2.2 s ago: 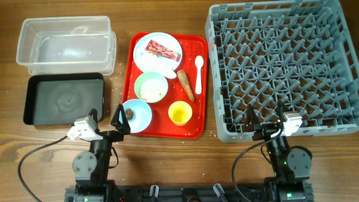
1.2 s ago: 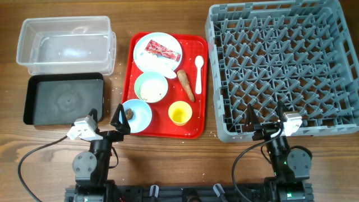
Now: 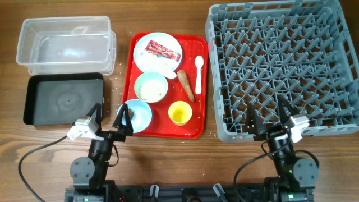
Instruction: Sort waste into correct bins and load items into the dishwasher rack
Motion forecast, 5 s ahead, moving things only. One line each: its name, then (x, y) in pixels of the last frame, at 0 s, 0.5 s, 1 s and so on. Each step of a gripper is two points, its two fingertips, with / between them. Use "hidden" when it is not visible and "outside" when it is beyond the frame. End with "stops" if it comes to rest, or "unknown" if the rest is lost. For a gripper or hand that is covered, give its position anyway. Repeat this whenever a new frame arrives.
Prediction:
red wrapper: (163, 50) (163, 50) (164, 51) (166, 53) hidden (89, 32) (90, 41) (90, 41) hidden (90, 41) (90, 41)
crumpled white napkin: (158, 65) (158, 65) (158, 66) (161, 68) (135, 55) (93, 42) (91, 49) stops
green bowl: (151, 87) (151, 87) (151, 87) (151, 87) (151, 87) (151, 87) (151, 87) (151, 86) (125, 77) (85, 79) (70, 73)
white rice: (151, 91) (151, 91) (151, 91) (151, 91) (151, 91) (151, 91) (151, 91) (152, 91) (124, 81) (79, 94) (72, 98)
robot's left gripper: (99, 103)/(124, 104) (91, 45)/(121, 39) (152, 28)/(179, 28) (151, 59)/(161, 53) (132, 29)/(132, 29) (72, 38)/(88, 17) (108, 47)/(129, 40) (166, 86)/(179, 89) (170, 80)/(170, 80) (82, 69)/(82, 69) (56, 61)/(56, 61)
robot's right gripper: (250, 103)/(278, 95) (258, 61)/(295, 50) (239, 52)/(267, 47) (235, 52)/(261, 51) (235, 53)/(261, 53) (235, 51)/(261, 52) (235, 49)/(261, 51) (235, 49)/(261, 51) (235, 49)/(261, 50) (235, 47)/(261, 50) (235, 45)/(261, 48)

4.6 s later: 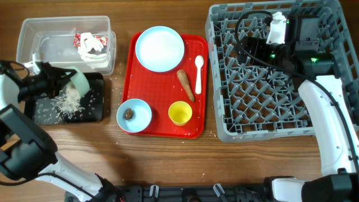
green bowl: (77, 81) (68, 71) (106, 73) (145, 75) hidden hidden hidden (146, 85) stops
light blue bowl: (135, 116) (135, 116) (135, 116) (135, 116) (135, 116) (120, 107) (101, 96) (82, 86) (82, 81) (95, 71) (130, 53)
brown food scrap: (129, 114) (129, 114) (129, 114) (129, 114) (129, 114) hidden hidden hidden hidden (78, 115) hidden
robot's left gripper: (76, 71)/(76, 71) (56, 61)/(56, 61) (112, 49)/(112, 49) (160, 67)/(160, 67) (150, 95)/(157, 95) (149, 116)/(149, 116) (120, 76)/(120, 76) (81, 74)/(81, 74) (70, 66)/(70, 66) (90, 63)/(90, 63) (153, 73)/(153, 73)

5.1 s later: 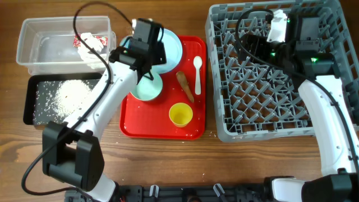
light blue bowl: (136, 49) (145, 53) (154, 56) (163, 59) stops
yellow cup: (181, 114) (181, 114) (181, 114) (181, 114) (180, 106) (174, 65) (169, 44) (178, 44) (179, 44) (199, 59) (233, 84)
robot's left gripper: (154, 51)/(154, 51) (161, 54)/(164, 55) (157, 47)/(165, 48) (166, 103)/(180, 106) (173, 109)/(173, 109) (173, 83)/(173, 83) (158, 48)/(158, 48) (171, 54)/(171, 54) (170, 54)/(170, 53) (170, 54)/(170, 52) (145, 58)/(151, 56)
robot's right gripper: (235, 44)/(261, 47) (235, 44)/(261, 48) (235, 43)/(261, 46) (235, 43)/(261, 47) (235, 43)/(261, 47) (227, 41)/(249, 43) (200, 44)/(201, 29) (183, 50)/(181, 35) (183, 49)/(181, 38) (204, 36)/(204, 28) (232, 61)/(248, 63)

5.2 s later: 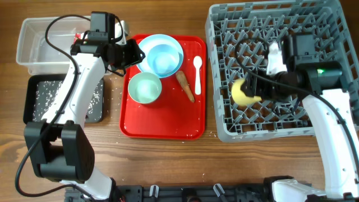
green bowl: (145, 88) (145, 88) (145, 88) (164, 66) (191, 37) (230, 24) (237, 26) (229, 33) (226, 35) stops
light blue bowl: (163, 59) (163, 59) (163, 59) (163, 59) (163, 59) (163, 59) (163, 59) (163, 59) (163, 59) (163, 60) (212, 30)
yellow cup: (245, 93) (240, 114) (239, 120) stops
robot's left gripper: (138, 58)/(145, 56) (136, 58)/(142, 56) (136, 60)/(143, 57) (97, 66)/(118, 50) stops
robot's right gripper: (242, 87)/(261, 90) (233, 112)/(252, 114) (223, 74)/(248, 76) (156, 76)/(169, 75) (174, 74)/(175, 74) (251, 14)/(252, 14) (242, 16)/(249, 11) (213, 23)/(230, 9) (168, 39)/(187, 34) (173, 61)/(178, 61) (202, 27)/(202, 27)

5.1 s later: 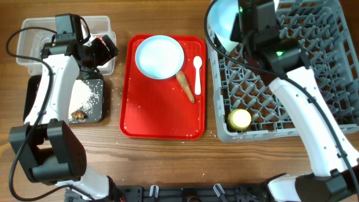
light blue plate: (159, 57) (159, 57) (159, 57) (151, 59) (143, 61) (143, 61) (143, 61) (143, 62) (143, 63) (142, 65) (164, 49)
green bowl: (226, 34) hidden (223, 36) hidden hidden (214, 37) (227, 33) (228, 33) (226, 36) (224, 40) (223, 42)
light blue bowl: (229, 19) hidden (246, 62) (227, 76) (208, 90) (213, 87) (220, 82) (220, 83) (222, 85) (223, 87) (224, 89)
yellow cup: (240, 120) (240, 120) (243, 122) (230, 123) (217, 125) (218, 121) (220, 116) (221, 117) (225, 121) (228, 124) (231, 126)
carrot: (185, 86) (185, 86) (185, 86) (179, 87) (172, 88) (172, 88) (172, 88) (173, 88) (174, 89) stops
white spoon: (197, 75) (197, 75) (197, 75) (190, 75) (182, 75) (182, 75) (182, 75) hidden hidden hidden (182, 75)
red tray: (164, 86) (164, 86) (164, 86) (157, 89) (151, 91) stops
grey dishwasher rack: (284, 70) (284, 70) (283, 70) (275, 73) (266, 75) (271, 76) (280, 78) stops
robot's right gripper: (253, 18)/(253, 18) (267, 52)/(268, 51) (254, 59)/(256, 57) (202, 81)/(218, 71) (168, 74)/(191, 62) (168, 59)/(186, 53) (184, 67)/(201, 61) (181, 102)/(201, 97) (169, 85)/(188, 80) (164, 63)/(174, 62) (168, 59)/(168, 59)

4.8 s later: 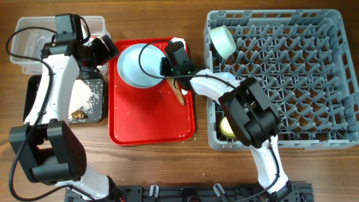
light blue plate: (142, 66) (198, 25) (235, 19) (255, 44) (254, 47) stops
carrot: (176, 90) (177, 89) (178, 88) (178, 88) (178, 88) (178, 88) (177, 87) (173, 84) (157, 83) (93, 91) (83, 98)
robot's left gripper: (97, 66)/(117, 50) (97, 66)/(117, 50) (97, 66)/(117, 50) (97, 66)/(117, 50) (97, 66)/(117, 50) (133, 62)/(156, 51) (164, 82)/(185, 79) (169, 87)/(176, 87) (159, 68)/(163, 67) (74, 76)/(76, 73) (75, 105)/(80, 92)
robot's right gripper: (165, 61)/(166, 61) (190, 15)/(190, 15) (288, 20)/(288, 20) (255, 36)/(277, 28) (219, 28)/(253, 17) (265, 24)/(302, 25) (261, 28)/(296, 29) stops

